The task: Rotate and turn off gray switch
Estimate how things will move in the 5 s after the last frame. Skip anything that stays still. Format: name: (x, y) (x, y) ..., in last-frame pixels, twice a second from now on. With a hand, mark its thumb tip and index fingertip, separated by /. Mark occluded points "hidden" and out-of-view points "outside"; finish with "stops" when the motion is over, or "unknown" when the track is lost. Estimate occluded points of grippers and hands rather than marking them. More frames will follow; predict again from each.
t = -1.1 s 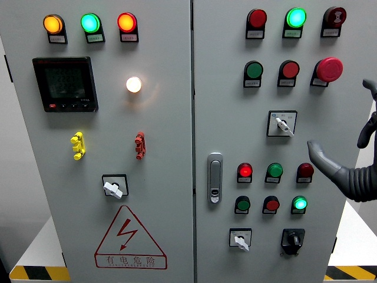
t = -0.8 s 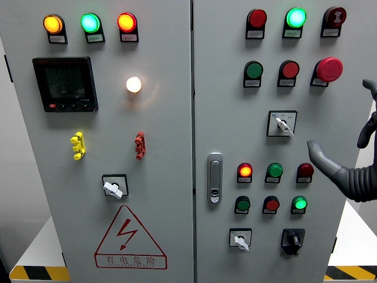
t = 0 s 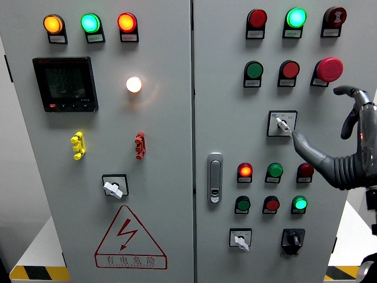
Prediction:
gray robot hand: (295, 133)/(335, 91) (286, 131)/(318, 118) (276, 133)/(307, 126) (270, 134)/(300, 128) (269, 133)/(298, 129) (272, 129)/(296, 129) (273, 125)/(292, 129) (274, 123)/(292, 129) (276, 122)/(292, 130) (278, 121)/(292, 131) (283, 118)/(292, 131)

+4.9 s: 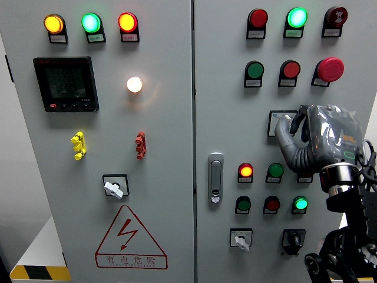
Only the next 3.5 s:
gray robot hand: (282, 119)/(292, 131) (285, 117)/(293, 130) (279, 120)/(292, 129) (268, 128)/(293, 128) (264, 132)/(295, 128) (270, 133)/(300, 128) (282, 138)/(314, 125) (291, 146)/(328, 114)

